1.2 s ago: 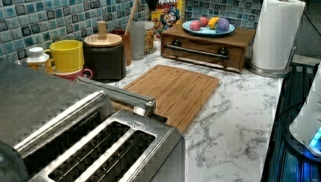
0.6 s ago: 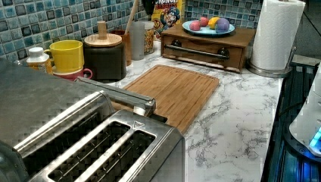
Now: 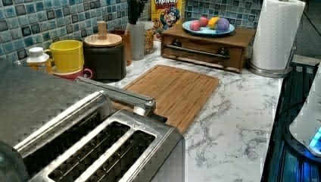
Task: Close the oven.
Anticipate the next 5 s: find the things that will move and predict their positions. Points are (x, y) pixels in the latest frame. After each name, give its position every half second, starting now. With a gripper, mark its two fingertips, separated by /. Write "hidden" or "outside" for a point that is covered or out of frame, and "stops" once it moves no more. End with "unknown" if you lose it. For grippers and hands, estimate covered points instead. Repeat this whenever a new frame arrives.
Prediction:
toaster oven door with gray handle: (106, 105) (106, 105) (106, 105) (106, 105) (106, 105) (105, 104) (103, 102) (100, 100) (95, 97) (86, 94) (75, 94)
black robot gripper: (134, 25)/(131, 24) (134, 39)/(131, 38) (130, 63)/(126, 62) (126, 88)/(122, 86) (125, 93)/(120, 92) (124, 93)/(119, 91) (121, 88)/(116, 87) (118, 84)/(113, 83) (111, 79)/(105, 78) (94, 77)/(89, 75) (74, 81)/(69, 79)

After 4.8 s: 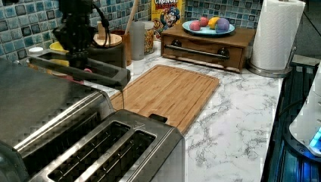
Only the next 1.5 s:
toaster oven door with gray handle: (79, 94) (71, 94) stops
black robot gripper: (81, 80)/(75, 78) (67, 76)/(62, 74) (63, 43)/(58, 42) outside

